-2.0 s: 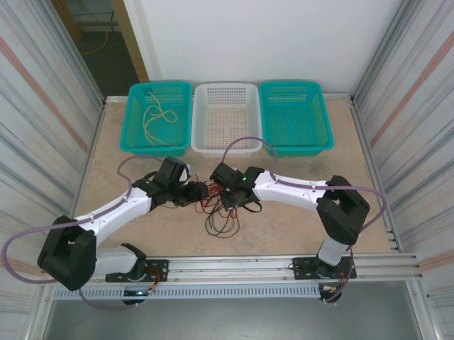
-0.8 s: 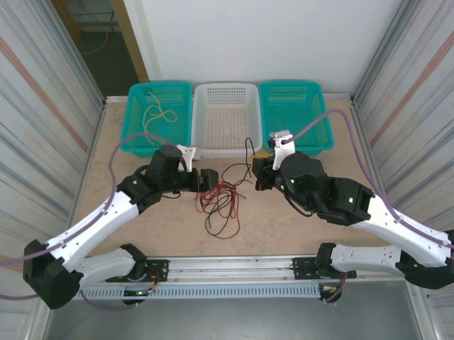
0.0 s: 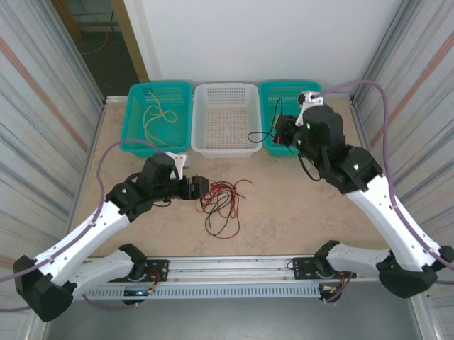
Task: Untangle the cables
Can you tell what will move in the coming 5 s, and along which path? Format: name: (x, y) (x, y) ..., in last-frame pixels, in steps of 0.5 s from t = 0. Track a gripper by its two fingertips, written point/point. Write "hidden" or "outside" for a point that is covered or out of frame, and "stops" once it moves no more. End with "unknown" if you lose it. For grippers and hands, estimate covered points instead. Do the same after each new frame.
black cable: (270, 130) (280, 122) (288, 128) (289, 139) hidden hidden (293, 141) stops
robot's left gripper: (195, 185)/(209, 185) (189, 193)/(204, 194) (189, 195)/(204, 194) (191, 194)/(206, 193) (194, 200)/(206, 197) (200, 201)/(209, 197) (202, 196)/(210, 192) stops
robot's right gripper: (281, 118)/(281, 118) (300, 103)/(301, 103) (303, 92)/(305, 93) (292, 101)/(306, 106) (247, 175)/(260, 174) (228, 193)/(239, 192) (230, 203)/(240, 202) (232, 191)/(244, 189) (232, 190)/(239, 188) (234, 192)/(234, 192) (230, 181)/(242, 181)

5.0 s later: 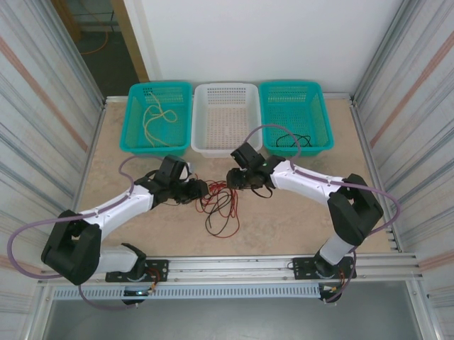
black cable: (220, 195) (220, 195) (220, 195) (221, 192) (223, 185) (229, 183) (225, 167) (220, 152) (215, 132) (214, 130) (214, 128)
red cable: (228, 215) (228, 215) (229, 215) (231, 216) (233, 219) (238, 215) (239, 216) stops
red cable: (227, 195) (227, 195) (227, 195) (229, 195) (232, 195) (238, 195) stops
black cable: (216, 196) (216, 196) (216, 196) (217, 195) (222, 193) (225, 192) (224, 191) stops
black cable: (219, 214) (219, 214) (219, 214) (220, 213) (223, 211) (226, 210) stops
red cable: (220, 197) (220, 197) (220, 197) (222, 196) (227, 193) (233, 193) stops
robot's left gripper: (202, 195)/(209, 192) (202, 195)/(208, 193) (202, 195)/(208, 193) (202, 194)/(208, 192) (204, 188)/(211, 186) (212, 177)/(224, 179) (233, 168)/(244, 175) (238, 156)/(239, 157) (222, 123)/(222, 123) (217, 111)/(218, 111) (216, 113)/(216, 113)
robot's right gripper: (231, 182)/(243, 182) (234, 180)/(243, 183) (235, 182)/(242, 187) (236, 187)/(238, 189) (232, 164)/(233, 164) (236, 159)/(236, 159) (235, 147)/(235, 147) (234, 141)/(245, 143) (229, 161)/(245, 158) (219, 165)/(240, 156) (214, 168)/(228, 157)

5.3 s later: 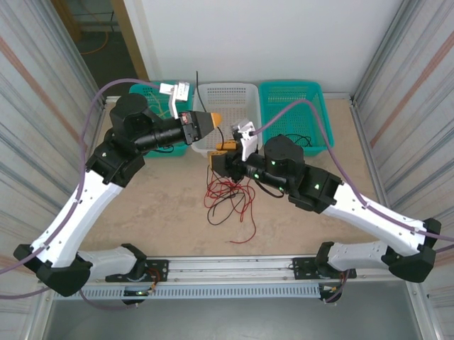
black cable: (214, 127) (240, 121) (291, 115) (297, 122) (285, 121) stops
red cable: (243, 216) (243, 216) (243, 216) (243, 216) (244, 217) (247, 217) (247, 217) (247, 214) (248, 204) (249, 167) (244, 122)
robot's left gripper: (221, 119)/(221, 119) (208, 121)/(219, 121) (197, 160)/(210, 159) (196, 171)/(207, 171) (225, 171)/(234, 177) (228, 178)/(237, 187) (226, 189)/(234, 198) (225, 190)/(231, 196) (230, 184)/(230, 184) (231, 153)/(231, 154) (229, 117)/(229, 117)
robot's right gripper: (209, 153)/(217, 147) (232, 131)/(232, 131) (297, 81)/(298, 82) (291, 98)/(300, 101) (284, 130)/(296, 134) (280, 164)/(292, 168) (275, 166)/(287, 170) (276, 165)/(288, 169) (277, 165)/(289, 169) (266, 163)/(282, 166) (260, 167)/(276, 168)

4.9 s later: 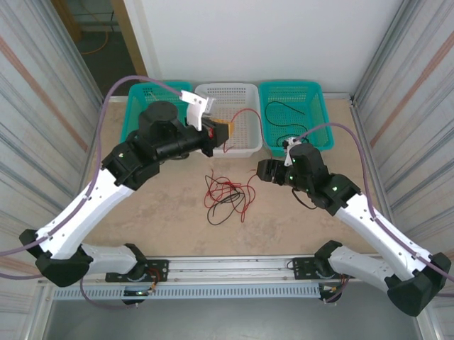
red cable: (247, 130) (233, 92) (228, 89) (228, 119) stops
red cable: (240, 196) (240, 196) (240, 196) (240, 196) (240, 196) (240, 196) (240, 196) (240, 196) (240, 186) (240, 162) (240, 141)
robot's left gripper: (232, 126)/(232, 126) (212, 79)/(213, 79) (214, 74)/(215, 74) (207, 81)/(222, 80) (201, 159)/(214, 159) (198, 182)/(209, 181) (202, 185)/(213, 184) (200, 177)/(211, 176) (200, 174)/(211, 174) (217, 167)/(229, 171) (237, 159)/(249, 171)
robot's right gripper: (260, 166)/(276, 167) (260, 167)/(276, 168) (262, 169)/(278, 170) (261, 168)/(278, 169) (249, 174)/(266, 173) (244, 177)/(260, 177) (242, 202)/(254, 203) (241, 206)/(247, 207) (246, 195)/(246, 195) (248, 170)/(249, 169) (248, 150)/(249, 150)

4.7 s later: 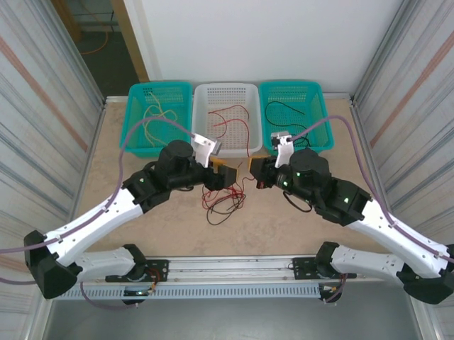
red cable: (240, 147) (239, 136) (240, 127) (250, 122) (254, 120) (242, 116) (232, 107) (233, 112) (234, 116) stops
red cable: (232, 191) (235, 192) (237, 194) (238, 199) (239, 197) (240, 191) stops
robot's left gripper: (227, 165)/(239, 172) (244, 155)/(255, 168) (250, 158)/(258, 170) (255, 164)/(255, 165) (262, 178)/(263, 179) (244, 133)/(245, 134) (234, 78)/(235, 79) (222, 89)/(235, 90) (194, 149)/(204, 149) (201, 196)/(210, 195) (205, 201)/(212, 201)
robot's right gripper: (250, 159)/(250, 159) (247, 147)/(247, 147) (248, 135)/(248, 135) (254, 128)/(254, 128) (257, 120)/(257, 120) (257, 121)/(271, 123) (279, 154)/(292, 157) (274, 162)/(288, 164) (247, 183)/(260, 183) (244, 190)/(258, 190) (242, 196)/(255, 195)

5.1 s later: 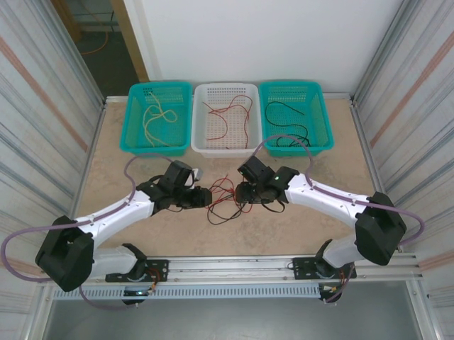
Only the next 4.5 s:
black cable: (224, 203) (224, 203) (224, 203) (224, 202) (224, 201) (226, 179) (228, 174) (221, 178) (258, 195) (257, 187)
black cable: (226, 208) (226, 208) (226, 208) (226, 208) (226, 208) (226, 208) (226, 208) (226, 208) (242, 210) (248, 211)
red cable: (219, 193) (219, 193) (219, 193) (219, 193) (220, 192) (226, 174) (228, 170) (209, 170) (234, 192) (238, 196)
red cable: (240, 191) (240, 191) (240, 191) (240, 191) (240, 191) (240, 191) (240, 191) (240, 191) (246, 190) (249, 192)
robot's left gripper: (205, 201)/(212, 200) (205, 195)/(210, 194) (208, 185)/(213, 185) (210, 187)/(214, 187) (213, 189)/(214, 190) (217, 168)/(217, 168) (218, 160)/(218, 160) (193, 156)/(194, 156) (195, 175)/(206, 173) (232, 169)/(245, 180)
robot's right gripper: (240, 196)/(253, 196) (233, 190)/(245, 190) (233, 189)/(246, 189) (235, 186)/(248, 187) (238, 185)/(250, 186) (236, 180)/(250, 181) (250, 180)/(261, 182) (270, 183)/(270, 184) (279, 157)/(280, 157) (264, 140)/(264, 140)

